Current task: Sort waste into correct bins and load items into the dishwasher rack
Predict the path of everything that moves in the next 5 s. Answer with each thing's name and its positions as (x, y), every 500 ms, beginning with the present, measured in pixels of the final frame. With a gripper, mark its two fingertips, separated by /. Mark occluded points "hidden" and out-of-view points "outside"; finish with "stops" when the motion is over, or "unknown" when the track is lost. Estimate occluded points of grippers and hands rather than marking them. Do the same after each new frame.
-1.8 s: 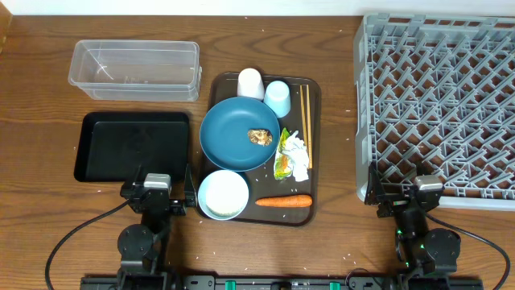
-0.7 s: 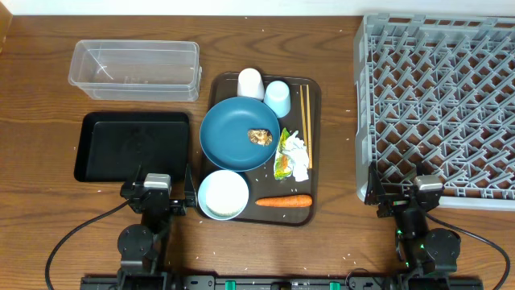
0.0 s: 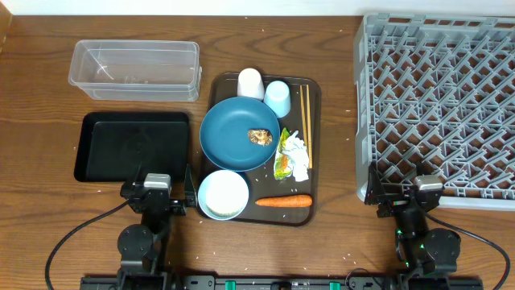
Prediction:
robot's left gripper: (145, 162)/(188, 166) (192, 169)/(221, 180) (210, 177)/(232, 194) (203, 181)/(232, 186) (199, 185)/(239, 193) (213, 179)/(253, 182) (227, 194)/(266, 194) (234, 199)/(271, 203) (227, 188)/(261, 188) (228, 193)/(258, 192) (226, 200)/(252, 198)

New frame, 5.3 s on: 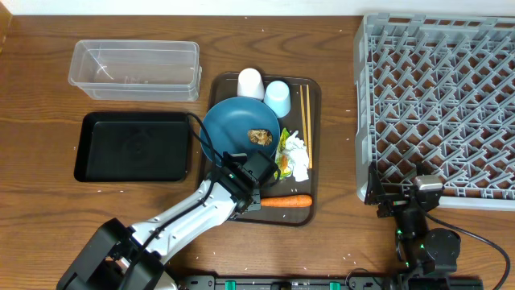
light blue bowl: hidden (220, 194) (218, 194) (216, 194) (212, 193) (199, 177) (178, 147) (161, 134) (158, 129) (159, 128) (154, 129)
white rice: hidden hidden hidden hidden hidden hidden hidden (158, 139) (158, 141) (155, 149) (150, 154)
robot's left gripper: (229, 199)/(249, 198) (239, 198)/(247, 198) (242, 197)/(242, 197) (240, 198)/(241, 198) (238, 194)/(239, 194) (219, 176)/(219, 176) (202, 139)/(203, 139) (177, 115)/(178, 114) (167, 109)/(167, 108) (160, 114)/(160, 113) (148, 117)/(148, 117)

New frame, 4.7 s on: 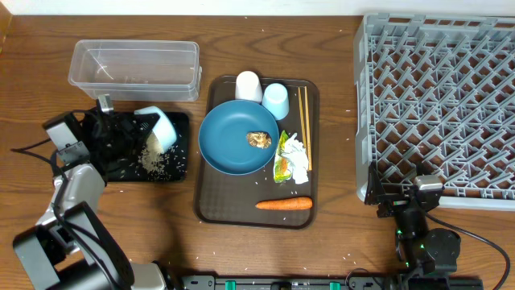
light blue bowl: (157, 129) (152, 128) (148, 128) (147, 126) (145, 125) (144, 121) (143, 117) (141, 106) (132, 110) (129, 128) (160, 172)
robot's left gripper: (156, 115)/(156, 114) (142, 118)/(142, 117) (141, 116)/(141, 116) (140, 114)/(140, 114) (136, 113)/(136, 112) (134, 110)/(134, 110) (136, 107)/(135, 107) (145, 101)/(145, 101) (128, 91)/(128, 91) (136, 114)/(136, 114) (179, 158)/(180, 158)

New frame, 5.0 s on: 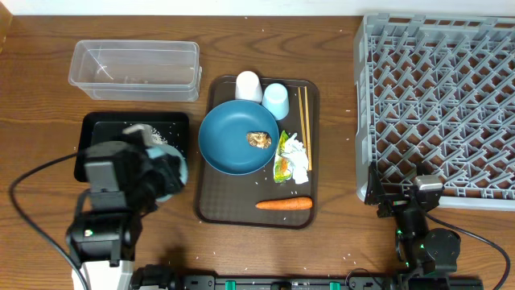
light blue bowl: (160, 172) (198, 185) (228, 196) (231, 199) stops
robot's left gripper: (179, 158)/(180, 158) (221, 185)/(222, 185) (248, 192)/(249, 192) (241, 196)/(253, 195) (233, 193)/(263, 191) (228, 170)/(268, 176) (235, 158)/(269, 174) (238, 154)/(270, 172) (247, 157)/(264, 167) (248, 157)/(265, 167) (250, 162)/(261, 168)

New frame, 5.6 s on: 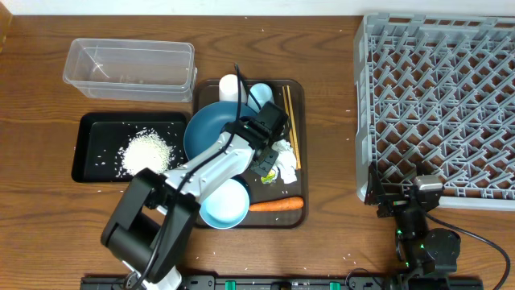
dark blue plate: (224, 139) (225, 136) (216, 128) (175, 128) (161, 124) (146, 119) (181, 130) (213, 138) (223, 138) (230, 139) (230, 139)
brown food scrap: hidden hidden (212, 131) hidden hidden hidden hidden hidden (159, 147) stops
green foil wrapper: (270, 160) (265, 160) (258, 160) (258, 160) (258, 160) (258, 160) (258, 160) (258, 160) (262, 163) (266, 168) (266, 168)
robot's left gripper: (256, 159)/(257, 159) (263, 154)/(264, 155) (257, 141)/(258, 141) (206, 109)/(207, 109) (149, 97)/(149, 97) (135, 102)/(135, 102) (184, 109)/(184, 109) (249, 133)/(250, 133) (252, 138)/(257, 139) (244, 135)/(262, 140) (255, 167)/(278, 177)

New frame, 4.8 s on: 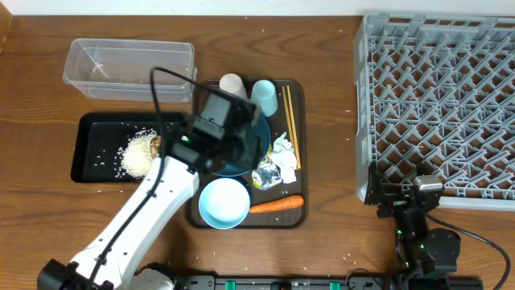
orange carrot: (277, 205) hidden hidden hidden hidden hidden hidden hidden hidden hidden (163, 134)
robot's left gripper: (243, 145)/(264, 152) (276, 193)/(298, 210) (280, 197)/(299, 221) (279, 196)/(295, 220) (278, 196)/(293, 220) (280, 198)/(292, 217) (281, 199)/(292, 216) (281, 203)/(289, 215) (281, 206)/(285, 213) (289, 190)/(294, 196) (200, 122)/(208, 123)

